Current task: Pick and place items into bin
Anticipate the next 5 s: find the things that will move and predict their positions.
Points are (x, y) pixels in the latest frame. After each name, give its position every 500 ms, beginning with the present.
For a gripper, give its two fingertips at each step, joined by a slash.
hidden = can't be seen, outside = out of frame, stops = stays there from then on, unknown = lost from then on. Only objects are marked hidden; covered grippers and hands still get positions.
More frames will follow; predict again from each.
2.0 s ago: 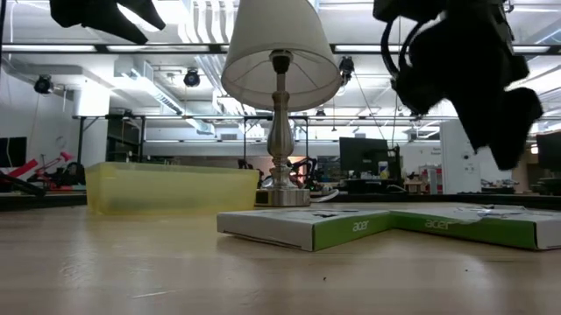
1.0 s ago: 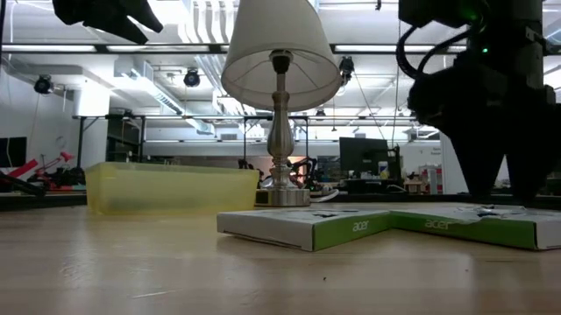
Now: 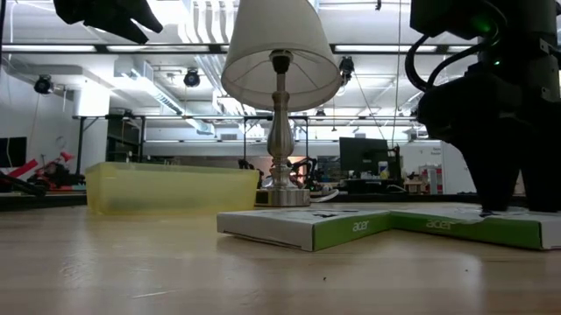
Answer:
green and white Acer box: (491, 225) (498, 224) (498, 167) (532, 79) hidden hidden hidden hidden hidden hidden hidden
robot's left gripper: (148, 41)/(160, 30) (148, 41)/(160, 30) (148, 41)/(160, 30) (148, 41)/(160, 30) (148, 41)/(160, 31) (147, 42)/(163, 28) (148, 43)/(164, 29) (147, 43)/(163, 29) (148, 43)/(163, 30) (150, 41)/(166, 26) outside
robot's right gripper: (495, 219)/(541, 225) (517, 237)/(541, 241) (532, 213)/(532, 213) (542, 84)/(542, 85) outside outside outside outside outside outside (424, 107)/(423, 116)

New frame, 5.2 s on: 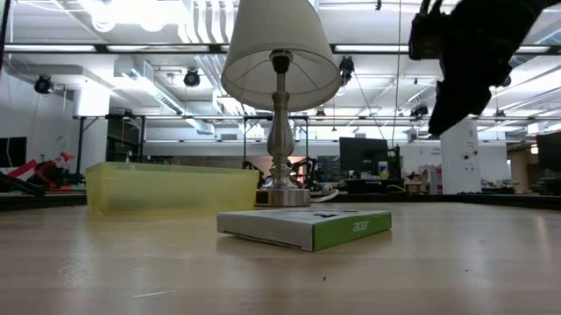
green and white Acer box: (305, 227) (305, 227) (305, 227) (304, 228) (299, 228) (297, 228) (336, 189) (400, 125) (438, 86) hidden hidden
robot's left gripper: outside (261, 5)/outside outside outside outside outside outside outside outside stops
robot's right gripper: (429, 126)/(429, 133) (414, 39)/(401, 56) (375, 70)/(345, 85) (384, 192)/(343, 192) (353, 188)/(321, 188) (350, 208)/(319, 204) (350, 249)/(329, 244) (400, 191)/(399, 191) outside outside outside

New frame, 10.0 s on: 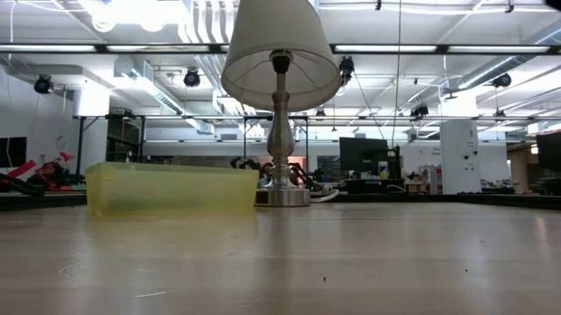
robot's left gripper: outside outside outside outside (170, 38)/(170, 38) (145, 64)/(145, 64) (138, 70)/(138, 70) (134, 83)/(134, 83) stops
robot's right gripper: outside outside (356, 39)/(356, 39) (350, 52)/(350, 52) (360, 64)/(360, 64) (396, 79)/(396, 79) (428, 95)/(428, 95) (436, 81)/(436, 81) stops

